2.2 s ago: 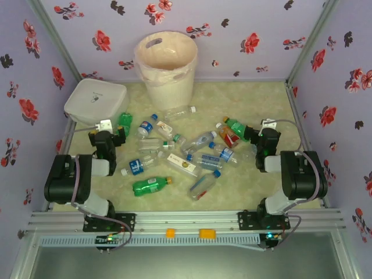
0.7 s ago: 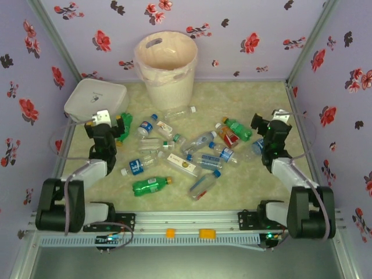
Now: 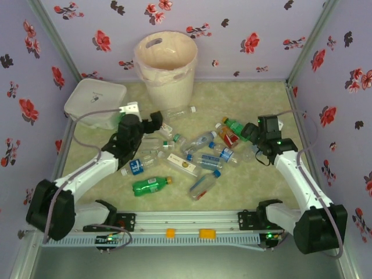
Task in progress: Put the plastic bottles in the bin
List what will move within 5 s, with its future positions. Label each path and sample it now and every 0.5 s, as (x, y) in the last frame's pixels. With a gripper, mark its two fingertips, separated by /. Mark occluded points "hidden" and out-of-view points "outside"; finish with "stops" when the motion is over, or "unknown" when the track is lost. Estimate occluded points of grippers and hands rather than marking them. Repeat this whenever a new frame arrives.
clear water bottle with light blue label and white cap: (256, 148) (256, 148) (258, 145) (251, 132) (218, 106) (208, 105) (197, 97) (186, 84) (174, 71) (171, 57) (167, 45)
robot's left gripper: (137, 115)/(157, 112) (153, 122)/(173, 119) (156, 122)/(175, 121) (172, 117)/(189, 119) (187, 120)/(202, 125) (194, 118)/(208, 124) (199, 119)/(208, 122) (198, 118)/(205, 120) (172, 86)/(182, 89) (156, 49)/(166, 51) (159, 59)/(175, 61)
robot's right gripper: (249, 131)/(267, 143) (253, 143)/(268, 156) (256, 144)/(264, 153) (249, 126)/(257, 133) (210, 101)/(217, 105) (200, 103)/(207, 106) (200, 104)/(207, 108) (203, 99)/(216, 107) (230, 100)/(247, 110) (240, 108)/(254, 120) (237, 111)/(250, 124)

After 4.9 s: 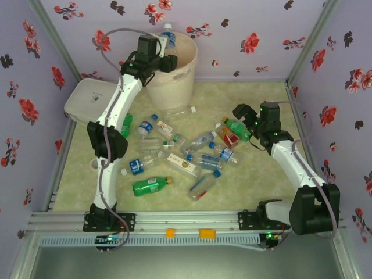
green soda bottle: (123, 128) (123, 128) (123, 128) (123, 128) (123, 128) (123, 128) (123, 128) (125, 128) (125, 126) (117, 108) (128, 77)
robot's left gripper: (161, 58)/(173, 60) (157, 56)/(177, 58) (142, 44)/(165, 47) (122, 89)/(145, 89) (111, 124)/(132, 120) (109, 130)/(126, 125) (115, 130)/(131, 124) (119, 130)/(132, 125) (121, 130)/(132, 126) (113, 108)/(125, 103) (122, 81)/(135, 77)
robot's right gripper: (238, 110)/(251, 124) (234, 109)/(246, 121) (227, 111)/(242, 122) (220, 115)/(235, 125) (210, 116)/(226, 124) (212, 118)/(229, 125) (213, 117)/(230, 124) (214, 117)/(231, 123) (215, 115)/(233, 122) (215, 118)/(232, 124) (209, 121)/(225, 126)

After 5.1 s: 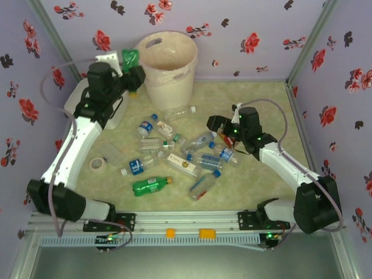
green soda bottle: (131, 70) (152, 56) (169, 45) hidden hidden hidden hidden hidden hidden hidden hidden
green soda bottle: hidden hidden (238, 129) (238, 129) (238, 129) (238, 129) (238, 129) (239, 129) (240, 127) (232, 111) (220, 90)
robot's left gripper: (128, 71)/(141, 68) (156, 34)/(169, 33) (163, 44)/(177, 43) (161, 43)/(180, 42) (162, 56)/(183, 61) (145, 110)/(165, 110) (148, 117)/(165, 113) (150, 116)/(167, 112) (150, 116)/(168, 111) (149, 115)/(166, 110) (137, 114)/(154, 108)
robot's right gripper: (209, 121)/(225, 126) (212, 123)/(228, 128) (214, 126)/(231, 131) (220, 131)/(238, 134) (228, 125)/(247, 125) (233, 119)/(248, 117) (233, 127)/(247, 123) (233, 129)/(246, 126) (234, 132)/(247, 129) (235, 129)/(245, 126) (211, 96)/(221, 95)

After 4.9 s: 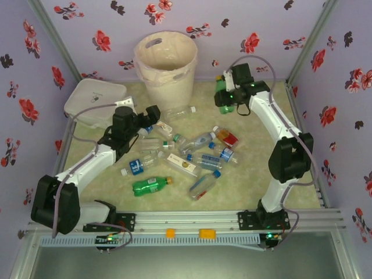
green soda bottle: (223, 95) (208, 69) (193, 43) (181, 41) (172, 57) hidden hidden hidden hidden hidden hidden
robot's left gripper: (138, 113)/(156, 107) (134, 117)/(151, 110) (134, 119)/(150, 113) (128, 126)/(145, 119) (127, 127)/(144, 120) (126, 128)/(143, 121) (124, 139)/(142, 132) (128, 153)/(147, 146) (134, 161)/(153, 158) (131, 164)/(151, 162) (130, 162)/(151, 161)
robot's right gripper: (218, 101)/(228, 99) (197, 67)/(205, 68) (186, 34)/(192, 34) (166, 38)/(174, 37) (162, 46)/(176, 44) (163, 44)/(180, 42) (183, 75)/(202, 72) (197, 114)/(216, 114) (202, 112)/(221, 113) (202, 111)/(221, 113) (202, 108)/(221, 110)

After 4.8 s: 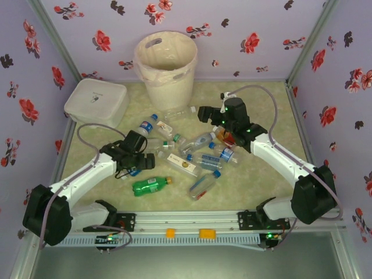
clear bottle with dark blue label and white cap: (138, 166) (142, 169) (142, 168) (142, 168) hidden hidden hidden (177, 35) hidden hidden hidden
robot's left gripper: (129, 164)/(150, 163) (131, 167)/(152, 168) (135, 167)/(151, 169) (137, 165)/(150, 168) (133, 156)/(146, 159) (133, 130)/(146, 131) (149, 80)/(162, 82) (170, 39)/(183, 42) (172, 41)/(184, 45) (163, 42)/(184, 47) (167, 41)/(189, 48)
robot's right gripper: (202, 109)/(221, 111) (203, 109)/(222, 111) (203, 109)/(222, 111) (204, 109)/(223, 111) (205, 109)/(224, 111) (206, 115)/(225, 119) (208, 122)/(227, 125) (210, 128)/(229, 131) (214, 128)/(234, 131) (218, 133)/(238, 136) (221, 136)/(241, 135)

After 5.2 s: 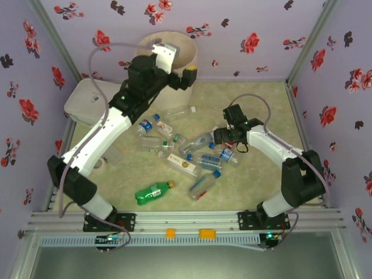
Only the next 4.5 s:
tea bottle with red and gold label: (226, 137) (226, 138) (226, 138) (227, 136) (228, 133) (233, 119) (222, 80) (200, 51) (178, 42) hidden
robot's left gripper: (171, 55)/(193, 66) (167, 102)/(186, 106) (172, 114)/(189, 115) (174, 113)/(192, 114) (172, 115)/(189, 115) (163, 119)/(182, 119) (144, 129)/(164, 129) (128, 137)/(147, 133) stops
robot's right gripper: (220, 137)/(240, 135) (221, 142)/(239, 139) (223, 143)/(239, 140) (226, 142)/(239, 140) (228, 141)/(239, 139) (230, 127)/(241, 127) (222, 95)/(233, 96) (192, 56)/(202, 57) (170, 50)/(179, 50) (165, 50)/(179, 50)

